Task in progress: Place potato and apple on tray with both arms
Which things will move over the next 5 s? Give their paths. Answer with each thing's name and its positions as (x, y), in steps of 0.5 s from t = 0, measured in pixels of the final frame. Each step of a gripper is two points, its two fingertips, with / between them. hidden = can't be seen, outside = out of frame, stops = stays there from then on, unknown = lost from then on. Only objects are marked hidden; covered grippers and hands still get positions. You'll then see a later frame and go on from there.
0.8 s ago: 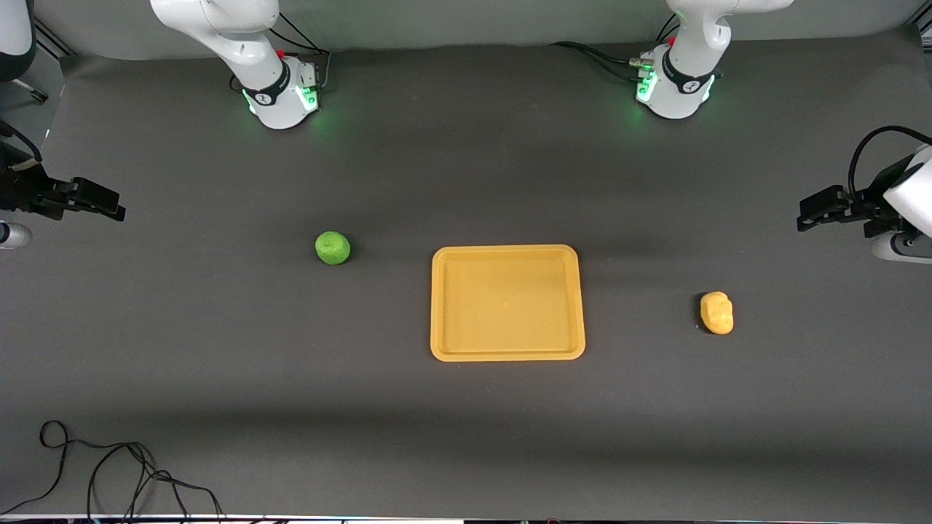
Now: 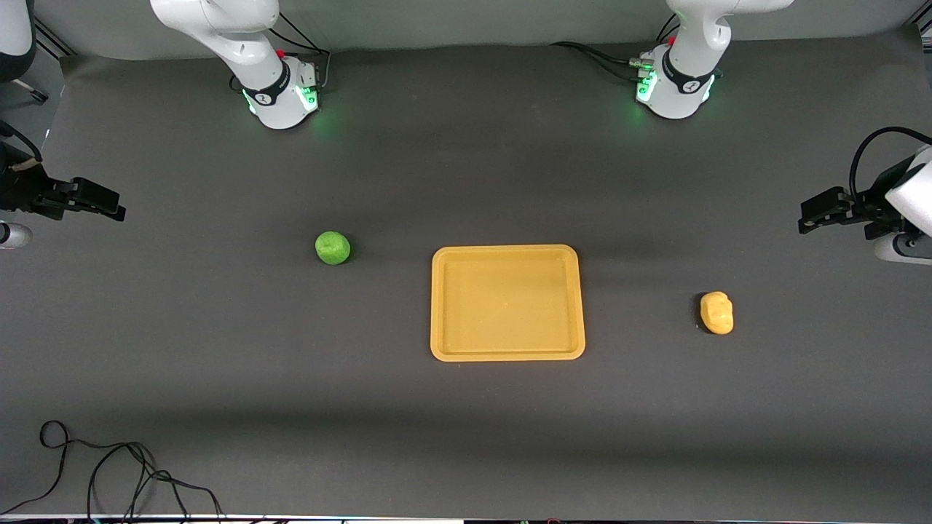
yellow potato: (717, 311) (717, 311) (717, 311) (718, 311) (719, 311) (719, 311) hidden hidden hidden (549, 295) (549, 295)
robot's left gripper: (804, 228)/(864, 233) (777, 264)/(830, 268) (736, 286)/(782, 290) (706, 307)/(743, 310) (705, 314)/(730, 316) (666, 310)/(694, 311) (548, 288)/(574, 291) (537, 293)/(561, 296) (531, 298)/(570, 302) (609, 300)/(658, 299) (742, 279)/(796, 277)
robot's right gripper: (65, 215)/(121, 216) (68, 215)/(124, 216) (71, 216)/(126, 215) (71, 216)/(127, 215) (71, 216)/(127, 215) (72, 217)/(127, 215) (72, 217)/(127, 215) (86, 217)/(141, 214) (200, 182)/(257, 180) (233, 171)/(285, 168) (271, 207)/(314, 204)

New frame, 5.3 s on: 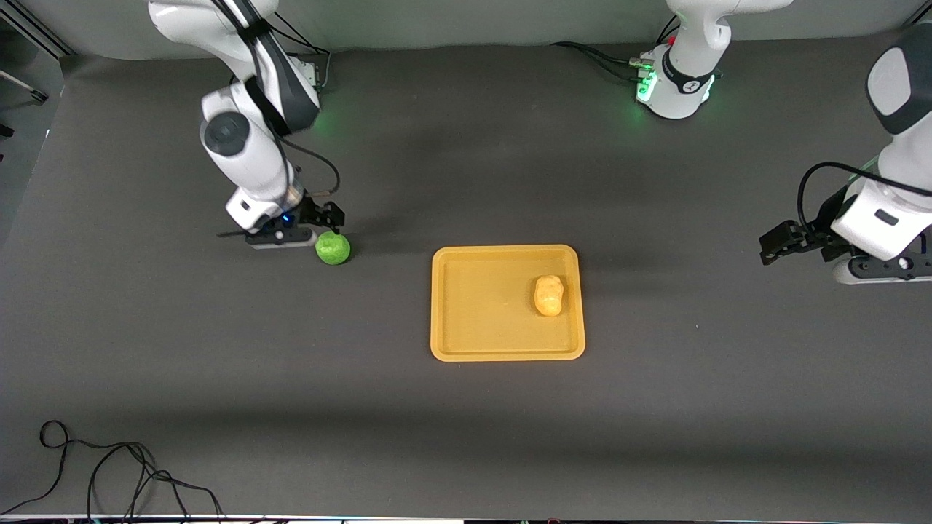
green apple: (332, 247) (334, 248) (335, 249) (327, 251) (375, 266) (433, 283) (490, 300) (496, 307) stops
robot's left gripper: (766, 260)/(822, 257) (774, 236)/(834, 236) (776, 237)/(836, 240) stops
robot's right gripper: (294, 232)/(334, 230) (314, 249)/(350, 247) (318, 249)/(351, 247) (312, 252)/(343, 251) (310, 265)/(347, 265) (415, 287)/(452, 287) (477, 298)/(510, 299) (474, 311)/(505, 312) (471, 310)/(510, 313) (452, 293)/(496, 298) (307, 268)/(362, 269)

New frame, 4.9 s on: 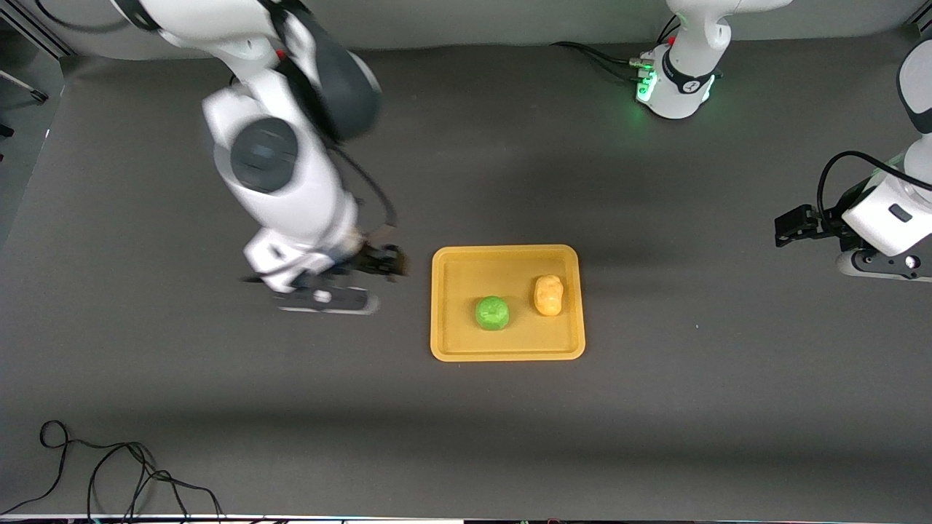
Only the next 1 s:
robot's right gripper: (330, 273)/(384, 275) (185, 237)/(241, 234) (84, 246)/(140, 241)

